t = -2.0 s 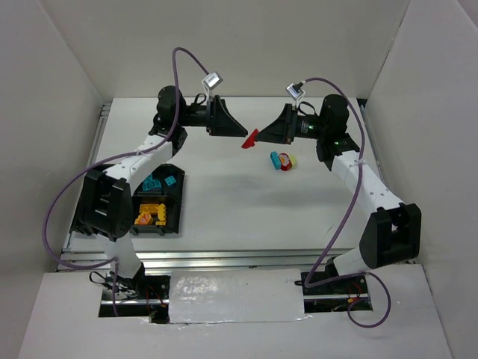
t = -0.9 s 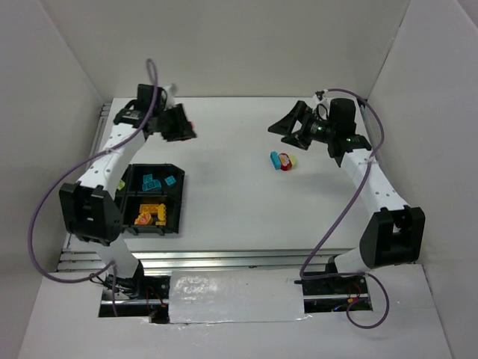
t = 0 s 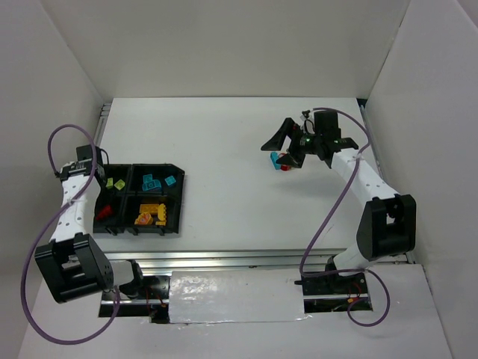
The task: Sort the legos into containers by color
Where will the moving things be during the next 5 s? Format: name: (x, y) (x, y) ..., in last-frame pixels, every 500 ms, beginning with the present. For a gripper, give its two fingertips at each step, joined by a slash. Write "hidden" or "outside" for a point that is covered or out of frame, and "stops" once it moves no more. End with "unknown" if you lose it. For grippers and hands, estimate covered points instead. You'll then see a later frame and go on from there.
red curved lego: (105, 212) (115, 216) (115, 216) (115, 216) (115, 216) hidden hidden hidden hidden hidden hidden
red rounded lego with flower print: (285, 162) (285, 162) (285, 162) (285, 162) (285, 162) (284, 162) (281, 161) (278, 161) (278, 161) (278, 162) (273, 164)
lime green rounded lego: hidden (292, 160) (292, 160) (292, 160) (293, 161) (292, 160) (289, 158) (286, 159) (286, 161) (286, 162) (279, 165)
robot's left gripper: (95, 215)/(103, 207) (90, 213)/(109, 194) (140, 163)/(164, 153) (168, 161)/(192, 157) (173, 161)/(196, 157) (176, 163)/(198, 160) (177, 165)/(199, 162) (179, 167)/(201, 164) (179, 168)/(201, 164) (180, 168)/(201, 165) (184, 155)/(206, 151)
robot's right gripper: (263, 148)/(277, 161) (264, 147)/(279, 160) (271, 154)/(294, 161) (277, 159)/(299, 159) (278, 164)/(300, 160) (281, 165)/(301, 161) (271, 159)/(292, 157) (267, 162)/(288, 158) (269, 165)/(290, 161) (269, 164)/(290, 161) (261, 166)/(282, 163)

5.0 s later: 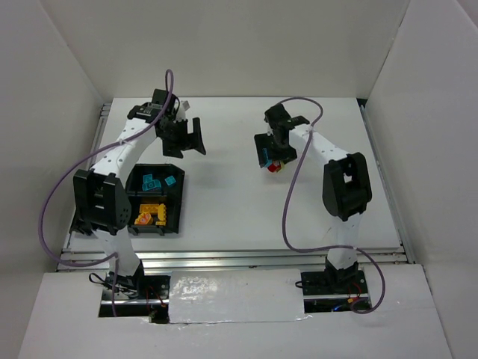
long teal lego: (267, 158) (249, 157) (234, 158) (234, 161) (229, 159) (227, 159) (222, 156) (219, 151) (223, 147) (229, 143) (229, 140)
red rounded lego with flower print: (273, 164) (257, 163) (243, 164) (241, 167) (236, 165) (233, 165) (231, 160) (229, 154) (233, 149) (240, 148) (240, 144)
lime green rounded lego: (280, 165) (264, 164) (250, 165) (247, 167) (243, 165) (240, 165) (239, 162) (238, 156) (243, 150) (250, 150) (250, 147)
robot's left gripper: (184, 157)/(205, 153) (206, 146)/(222, 136) (216, 160)/(230, 147) (218, 160)/(230, 147) (219, 160)/(228, 150) (221, 158)/(226, 152) (218, 157)/(224, 152) (220, 144)/(225, 138) (222, 141)/(225, 137) (232, 138)/(231, 136) (232, 135)/(233, 133)
robot's right gripper: (262, 166)/(283, 163) (241, 165)/(261, 160) (229, 167)/(249, 160) (227, 170)/(247, 162) (222, 166)/(242, 158) (220, 168)/(241, 160) (219, 175)/(239, 167) (229, 168)/(249, 163) (248, 147)/(260, 150) (240, 139)/(244, 144) (233, 147)/(234, 148)

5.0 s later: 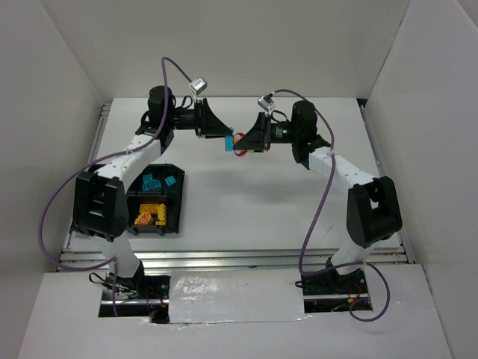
long teal lego: (229, 140) (203, 140) (164, 153) (150, 179) (161, 183) (166, 187) stops
red rounded lego with flower print: (240, 144) (248, 144) (260, 141) (263, 140) (258, 141) (247, 151) (246, 155) (247, 155) (250, 154) (251, 155) (244, 153)
lime green rounded lego: (250, 147) (258, 148) (268, 146) (271, 145) (267, 147) (256, 155) (256, 158) (258, 158) (260, 157) (262, 157) (259, 153)
robot's left gripper: (232, 135)/(233, 133) (203, 134)/(204, 131) (152, 161)/(160, 156) (137, 179)/(151, 169) (162, 154)/(180, 143) (223, 125)/(229, 123) (245, 135)/(246, 136) (246, 146)/(248, 146) (248, 146)/(249, 146) (250, 146)/(251, 147) (245, 145)/(246, 145)
robot's right gripper: (233, 147)/(234, 148) (248, 145)/(249, 146) (255, 143)/(261, 145) (258, 143)/(264, 145) (252, 144)/(258, 147) (240, 154)/(242, 155) (240, 157)/(240, 158) (241, 158)/(241, 158) (242, 157)/(243, 157) (253, 153)/(255, 152) (256, 154)/(256, 154)

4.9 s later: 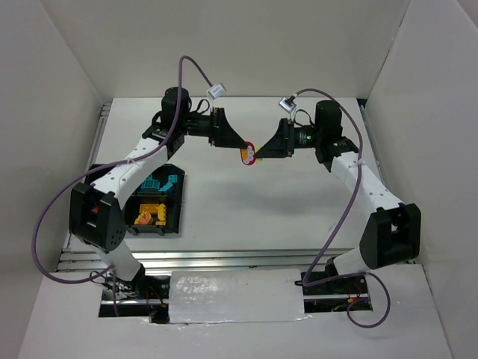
red rounded lego with flower print: (248, 153) (234, 150) (175, 158) (103, 199) (101, 207) (99, 209) hidden hidden hidden hidden hidden
lime green rounded lego: (258, 154) (261, 151) (260, 151) (252, 156) (248, 159) (246, 155) (251, 148) (252, 147) (256, 146) hidden hidden
red rectangular lego: (101, 211) (101, 211) (101, 211) (100, 211) (98, 213) (92, 220) hidden hidden hidden hidden hidden
robot's left gripper: (246, 145)/(247, 145) (234, 143)/(235, 143) (168, 147)/(175, 144) (87, 203)/(94, 195) (87, 213)/(102, 194) (96, 196)/(114, 176) (200, 132)/(214, 130) (245, 125)/(255, 139) (247, 136)/(260, 156) (250, 136)/(262, 154) (253, 141)/(261, 153)
robot's right gripper: (255, 154)/(256, 154) (258, 152)/(258, 152) (257, 151)/(260, 152) (247, 157)/(251, 158) (244, 161)/(247, 161) (241, 156)/(245, 157) (247, 147)/(250, 150) (248, 140)/(250, 145) (250, 141)/(251, 147) stops

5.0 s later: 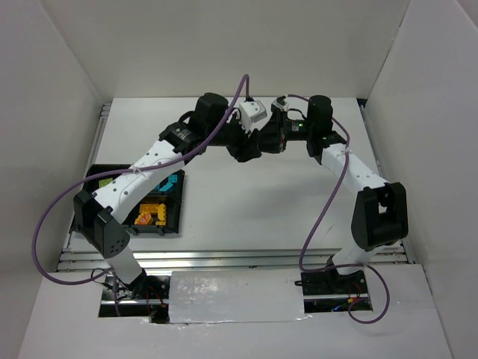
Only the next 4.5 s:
robot's left gripper: (253, 141)/(261, 153) (236, 138)/(246, 147) (116, 148)/(130, 141) (97, 176)/(108, 166) (100, 184)/(118, 168) (96, 157)/(119, 142) (106, 158)/(134, 146) (98, 202)/(129, 195) (94, 229)/(122, 222) (93, 233)/(121, 225)
robot's right gripper: (249, 141)/(250, 148) (255, 135)/(258, 151) (272, 139)/(280, 157) (269, 141)/(277, 158) (268, 142)/(277, 159) (275, 131)/(291, 144) (318, 137)/(345, 146) (347, 197)/(375, 202) (350, 236)/(377, 236) (346, 235)/(372, 236)

